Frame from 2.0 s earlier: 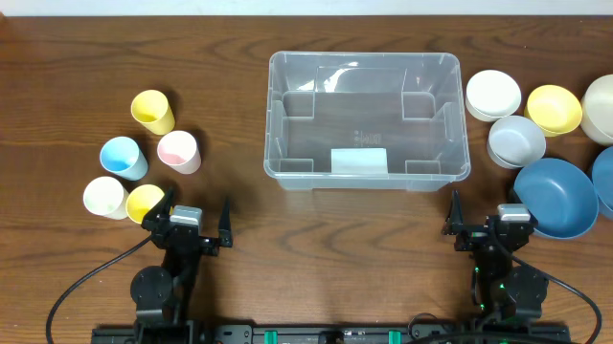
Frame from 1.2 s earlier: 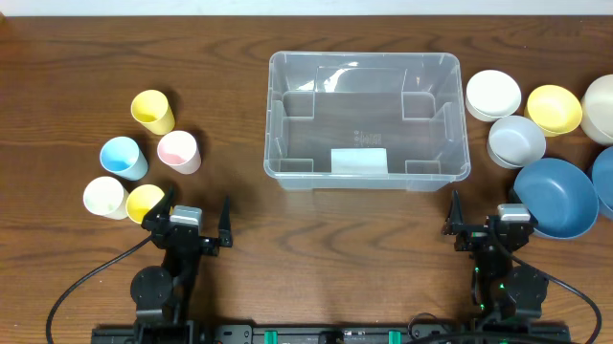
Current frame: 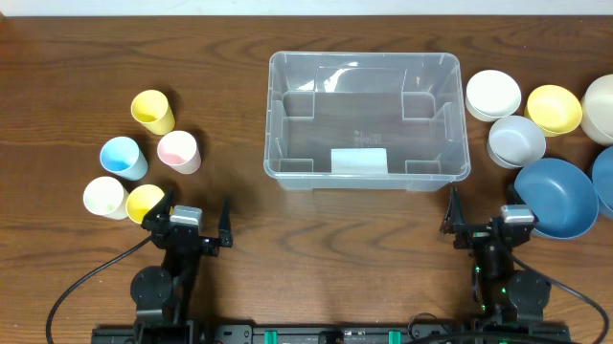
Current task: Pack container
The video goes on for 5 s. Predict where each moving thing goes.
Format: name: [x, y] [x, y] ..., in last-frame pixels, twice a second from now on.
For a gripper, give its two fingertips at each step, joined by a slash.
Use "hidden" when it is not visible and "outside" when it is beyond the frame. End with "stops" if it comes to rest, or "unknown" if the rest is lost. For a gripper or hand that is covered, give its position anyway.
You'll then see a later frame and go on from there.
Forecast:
large blue bowl: [555, 199] [555, 199] [555, 199] [555, 199] [555, 199] [555, 199] [555, 199] [554, 198] [553, 198] [552, 197] [580, 153]
robot's right gripper: [454, 186]/[507, 185] [466, 179]/[530, 170] [453, 146]/[508, 134] [516, 117]/[568, 133] [544, 153]/[561, 200] [567, 197]/[572, 247] [561, 202]/[564, 250] [543, 218]/[548, 258] [545, 226]/[548, 247] [551, 237]/[551, 238] [569, 239]/[569, 239]

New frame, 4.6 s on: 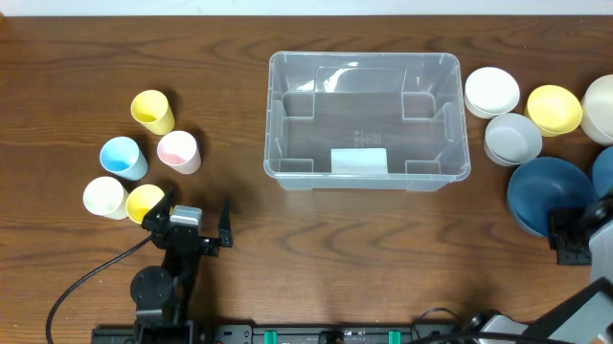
large blue bowl: [552, 197] [588, 142] [536, 93] [354, 51] [333, 82] [328, 108] [324, 118] stops
robot's right gripper: [555, 238]/[555, 238] [588, 229]/[588, 229] outside [386, 62]/[388, 63] [364, 100]/[364, 100] [358, 124]/[359, 125] [344, 123]/[365, 135] [351, 90]/[387, 107] [607, 123]/outside outside outside

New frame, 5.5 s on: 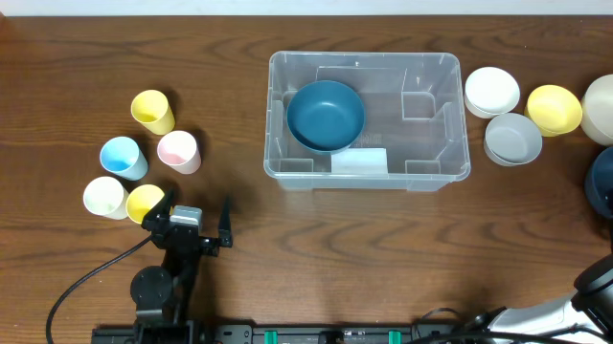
large blue bowl: [607, 183] [604, 203] hidden [462, 27] [367, 50] [334, 78] [326, 99] [324, 113] stops
robot's right gripper: outside outside outside [534, 51]/[534, 51] [390, 71]/[390, 71] [359, 105]/[359, 105] [352, 105]/[363, 111] [343, 86]/[372, 100] [594, 26]/outside outside outside

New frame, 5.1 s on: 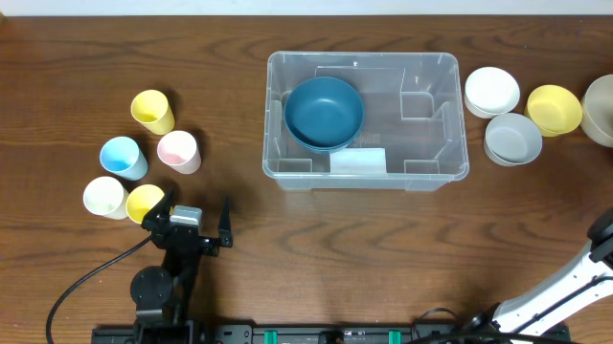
large cream bowl: [603, 111] [603, 113] [603, 123] [601, 144] hidden [395, 38] [328, 80] [327, 93] [325, 105] [325, 110] [325, 110]
robot's right gripper: outside outside outside outside outside [405, 50]/[405, 50] [363, 97]/[363, 97] [356, 97]/[367, 99] [335, 96]/[373, 100] [495, 33]/[553, 57] [526, 126]/[561, 162]

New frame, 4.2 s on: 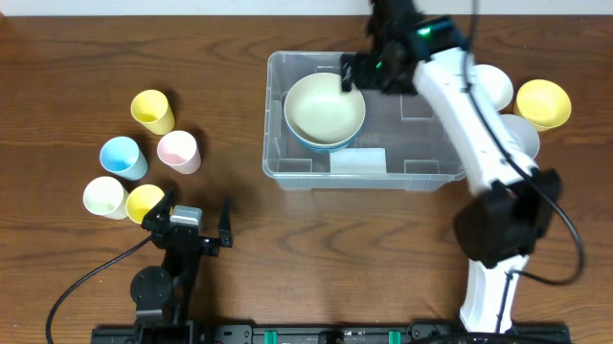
small grey bowl: [510, 141] [510, 141] [510, 141] [510, 141] [510, 141] [510, 141] [509, 143] [518, 117] [530, 85] [504, 60] [414, 90]
robot's right gripper: [349, 76]/[396, 79] [545, 73]/[594, 109] [512, 140]/[545, 175] [510, 144]/[540, 180] [510, 148]/[538, 184] [509, 152]/[537, 187] [513, 163]/[529, 183] [525, 183]/[525, 183] [555, 169]/[555, 169] [512, 74]/[512, 74] [433, 104]/[433, 104]

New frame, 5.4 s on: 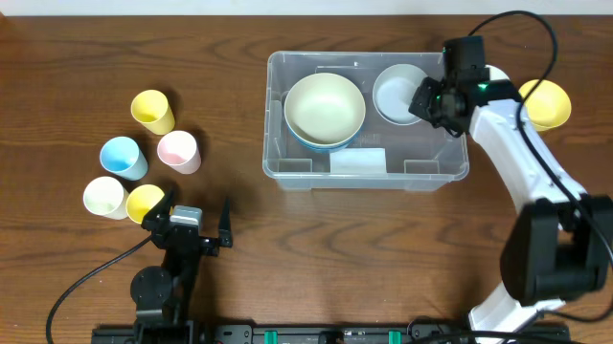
small grey bowl: [401, 95] [397, 101] [395, 107] stops
small yellow bowl: [542, 105] [542, 105] [542, 105] [542, 105] [542, 105] [542, 105] [542, 105] [541, 114] [509, 91] [469, 59] [422, 47]
robot's right gripper: [422, 106]/[422, 106] [417, 111]/[420, 112] [412, 111]/[421, 116] [404, 85]/[437, 99] [551, 21]/[595, 61] [558, 113]/[587, 150] [545, 118]/[574, 152] [544, 134]/[561, 153] [578, 163]/[578, 163] outside [440, 67]/[440, 67]

